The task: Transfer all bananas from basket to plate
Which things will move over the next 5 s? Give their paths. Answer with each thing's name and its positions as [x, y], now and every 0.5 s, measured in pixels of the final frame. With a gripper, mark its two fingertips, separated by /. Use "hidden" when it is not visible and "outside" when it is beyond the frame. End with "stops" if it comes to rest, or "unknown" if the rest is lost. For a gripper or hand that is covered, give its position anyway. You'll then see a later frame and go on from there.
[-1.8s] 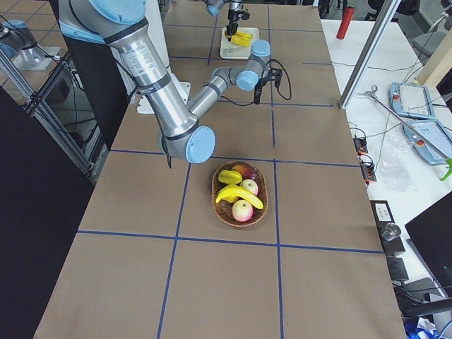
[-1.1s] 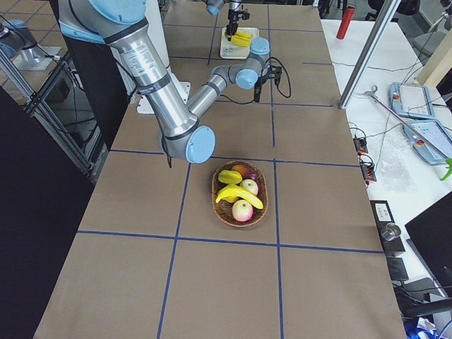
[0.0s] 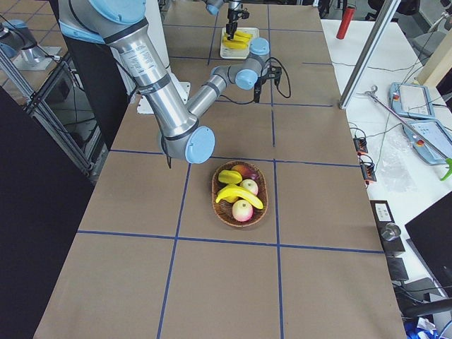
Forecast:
robot's left gripper: [231, 39]/[228, 40] [236, 34]/[232, 36] [241, 32]/[236, 35] [250, 23]/[245, 29] [255, 19]/[253, 26] [255, 21]/[253, 28] [254, 23]/[253, 29] [255, 23]/[253, 29] [255, 23]/[253, 29] [255, 26]/[253, 33] [257, 28]/[256, 35]
robot's right gripper: [259, 87]/[257, 102] [259, 86]/[257, 101] [264, 90]/[263, 104] [262, 100]/[265, 113] [261, 110]/[265, 125] [260, 128]/[266, 144] [259, 134]/[265, 151] [261, 130]/[267, 147] [260, 141]/[268, 157] [260, 149]/[268, 166] [260, 164]/[267, 181]

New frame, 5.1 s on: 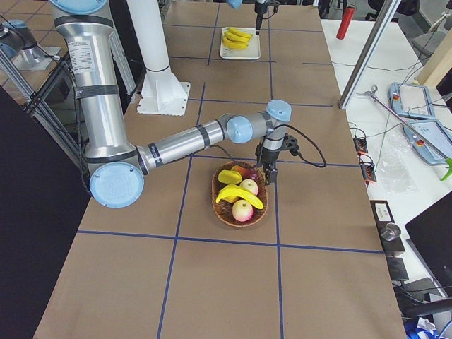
yellow banana: [240, 194] [240, 194] [240, 194] [240, 194] [240, 196] [240, 195] [245, 182] [251, 167] [257, 150] [263, 133] [265, 114]
robot's right gripper: [259, 167]/[266, 184] [252, 175]/[259, 191] [245, 180]/[252, 194] [240, 185]/[247, 197] [240, 191]/[245, 197] [241, 190]/[245, 195] [243, 177]/[247, 182] [256, 157]/[259, 163] [265, 139]/[265, 146] [265, 126]/[264, 133] [266, 107]/[263, 114]

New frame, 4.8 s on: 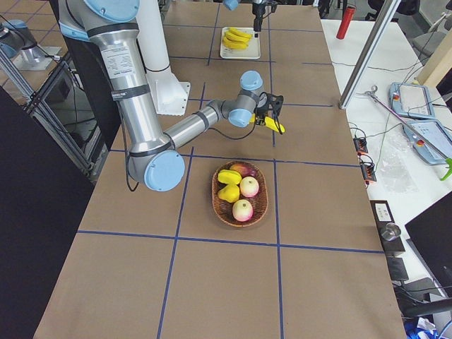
yellow banana: [267, 122] [262, 100] [258, 90] [255, 82] [252, 74] [249, 70] [247, 67] [245, 65] stops
robot's left gripper: [258, 33]/[255, 38] [257, 39]/[254, 41] [254, 42]/[249, 42] [247, 46]/[241, 43] [242, 48]/[237, 43] [240, 50]/[234, 45] [238, 53]/[233, 47] [234, 57]/[229, 51] [232, 58]/[226, 54] stops
robot's right gripper: [266, 114]/[264, 121] [261, 95]/[259, 102] [254, 80]/[252, 87] [251, 72]/[249, 79] [251, 66]/[248, 73] [246, 61]/[243, 68] [245, 59]/[242, 66] [245, 58]/[242, 65] [244, 55]/[241, 62] stops

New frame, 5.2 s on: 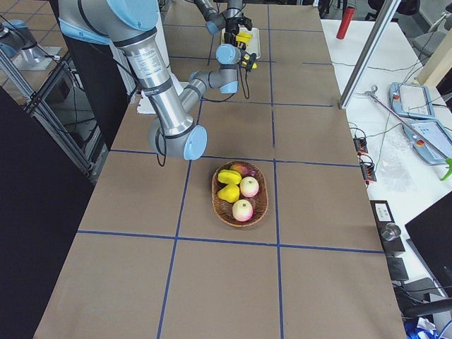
yellow banana: [243, 62] [242, 62] [241, 62] [245, 57] [250, 51] [250, 46] [244, 41] [239, 38] [237, 40] stops
robot's left gripper: [230, 59]/[227, 56] [229, 59]/[227, 57] [230, 60]/[228, 58] [236, 58]/[234, 56] [243, 54]/[241, 53] [245, 44]/[243, 45] [241, 41]/[239, 42] [234, 38]/[231, 39] [230, 41]/[226, 41] [231, 38]/[227, 39] [231, 42]/[227, 43]
robot's right gripper: [243, 54]/[241, 61] [246, 49]/[240, 66] [247, 56]/[242, 72] [250, 71]/[246, 86] [252, 80]/[249, 94] [253, 88]/[252, 101] [254, 95]/[254, 108] stops

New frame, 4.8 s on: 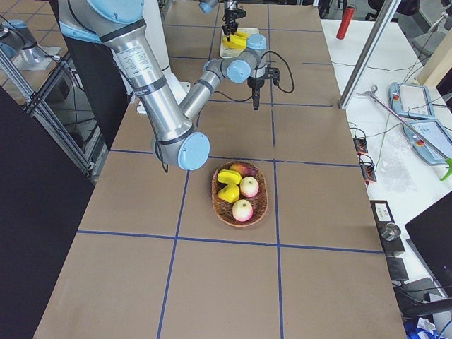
yellow banana: [237, 41] [236, 44] [236, 47] [236, 49] stops
robot's left gripper: [231, 40]/[227, 41] [231, 44]/[227, 45] [227, 46]/[223, 47] [228, 47]/[222, 48] [232, 43]/[223, 45] [241, 30]/[235, 35] [250, 12]/[244, 19] outside/[245, 7] outside/[246, 2] stops
robot's right gripper: [255, 96]/[256, 109] [255, 97]/[256, 109] [255, 97]/[256, 110] [255, 97]/[256, 109] [256, 96]/[256, 109] [261, 101]/[262, 115] [264, 133]/[270, 149] [248, 178]/[257, 197] [241, 197]/[247, 219] stops

